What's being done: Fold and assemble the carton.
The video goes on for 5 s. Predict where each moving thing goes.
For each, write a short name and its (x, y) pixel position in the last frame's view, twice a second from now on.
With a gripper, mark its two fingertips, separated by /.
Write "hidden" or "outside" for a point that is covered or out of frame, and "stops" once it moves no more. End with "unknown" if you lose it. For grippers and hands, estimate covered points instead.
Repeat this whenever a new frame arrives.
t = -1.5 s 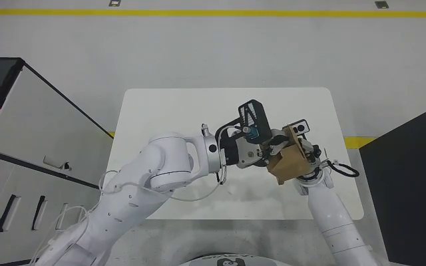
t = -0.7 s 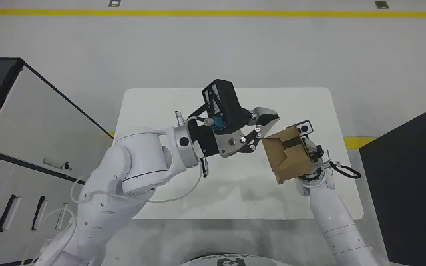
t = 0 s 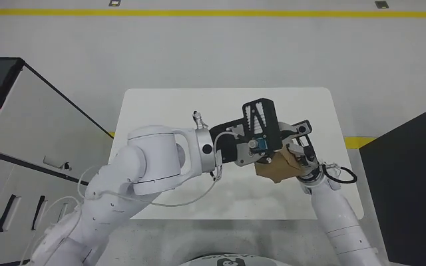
brown cardboard carton: (280, 158) (285, 156) (291, 154) (293, 154) (294, 156) (294, 157) (295, 158) (293, 157) (293, 156) (295, 156) (291, 156)
left gripper: (298, 130)/(298, 133) (299, 138)/(299, 140) (300, 145)/(300, 147) (300, 150)/(300, 152) (299, 152)/(299, 154) (299, 154)/(299, 156) (299, 156)/(299, 158) (298, 151)/(298, 153) (297, 151)/(297, 153) (302, 158)/(302, 160) (295, 141)/(295, 143)
right gripper: (288, 146)/(285, 149) (296, 142)/(292, 146) (303, 139)/(299, 143) stops

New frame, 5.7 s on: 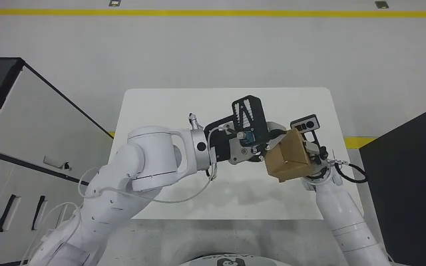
brown cardboard carton: (289, 155) (290, 155) (288, 154) (286, 150) (282, 146) (277, 142) (272, 141) (267, 145) (266, 146) stops
left gripper: (287, 130)/(287, 133) (287, 128)/(287, 131) (283, 125)/(282, 128) (268, 120)/(267, 123) (260, 115)/(262, 133) (258, 111)/(262, 153) (257, 112)/(263, 167) (260, 119)/(265, 172) (260, 122)/(265, 175) stops
right gripper: (304, 142)/(300, 146) (307, 142)/(302, 146) (305, 140)/(300, 144) (302, 140)/(298, 144) (294, 139)/(291, 143) (284, 138)/(282, 142) (274, 138)/(274, 142) (267, 142)/(266, 146) (264, 143)/(264, 147) (264, 145)/(264, 148) (263, 147)/(263, 149)

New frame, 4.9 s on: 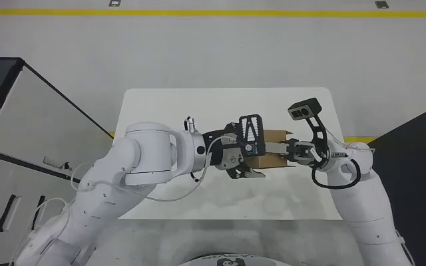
left gripper: (261, 123)/(266, 176) (265, 126)/(268, 170) (262, 125)/(264, 167) (262, 123)/(265, 166) (262, 124)/(267, 169) (252, 125)/(258, 172) (247, 125)/(253, 172) (245, 124)/(250, 171) (243, 125)/(248, 172) stops
right gripper: (263, 147)/(263, 150) (262, 146)/(262, 149) (277, 142)/(268, 143) (299, 143)/(280, 141) (309, 142)/(287, 138) (308, 141)/(289, 138) (302, 144)/(296, 144) (291, 143)/(292, 145) (284, 140)/(286, 142) (278, 137)/(280, 140) (271, 137)/(274, 140)

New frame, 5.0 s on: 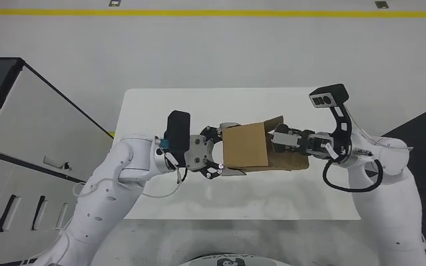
left gripper: (241, 125)/(246, 174) (244, 124)/(249, 172) (246, 126)/(252, 173) (248, 128)/(254, 174) (250, 130)/(255, 176) (248, 129)/(254, 176) (247, 128)/(253, 174) (248, 130)/(254, 176) (245, 127)/(251, 174) (241, 125)/(247, 171) (239, 124)/(246, 169)
right gripper: (271, 137)/(274, 140) (264, 140)/(264, 143) (255, 142)/(255, 145) (248, 146)/(248, 149) (244, 150)/(244, 152) (242, 150)/(242, 153) (244, 149)/(244, 151) (239, 150)/(239, 153) (249, 148)/(249, 151) (271, 146)/(273, 148) (295, 141)/(285, 139)

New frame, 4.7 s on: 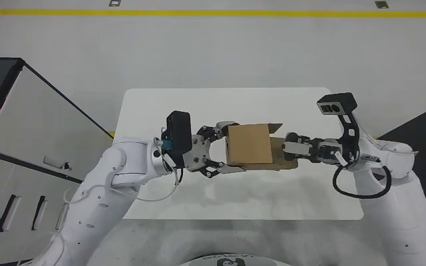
brown cardboard carton: (258, 147) (259, 146) (254, 140) (252, 139) (252, 141) (252, 145) (254, 146) (258, 145) stops
left gripper: (240, 124)/(246, 170) (239, 123)/(246, 169) (224, 116)/(232, 163) (224, 117)/(233, 162) (225, 120)/(234, 165) (228, 125)/(236, 169) (227, 126)/(236, 171) (223, 124)/(235, 171) (220, 122)/(233, 171) stops
right gripper: (282, 146)/(285, 147) (303, 138)/(286, 134) (338, 125)/(322, 120) (322, 131)/(306, 127) (309, 139)/(294, 135) (290, 142)/(285, 143) (282, 142)/(283, 145) (287, 141)/(288, 144) (291, 140)/(292, 143) (290, 139)/(290, 142) (286, 138)/(287, 141)

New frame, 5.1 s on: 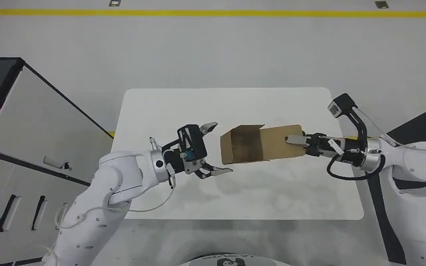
brown cardboard carton: (260, 144) (259, 145) (257, 147) (256, 150) stops
left gripper: (218, 123)/(234, 170) (220, 127)/(235, 173) (222, 130)/(236, 176) (225, 132)/(238, 180) (226, 134)/(238, 180) (225, 134)/(238, 180) (226, 134)/(239, 181) (227, 134)/(240, 181) (228, 134)/(240, 181) (229, 135)/(241, 182) (231, 137)/(242, 178)
right gripper: (286, 138)/(286, 141) (283, 139)/(284, 142) (281, 140)/(282, 142) stops

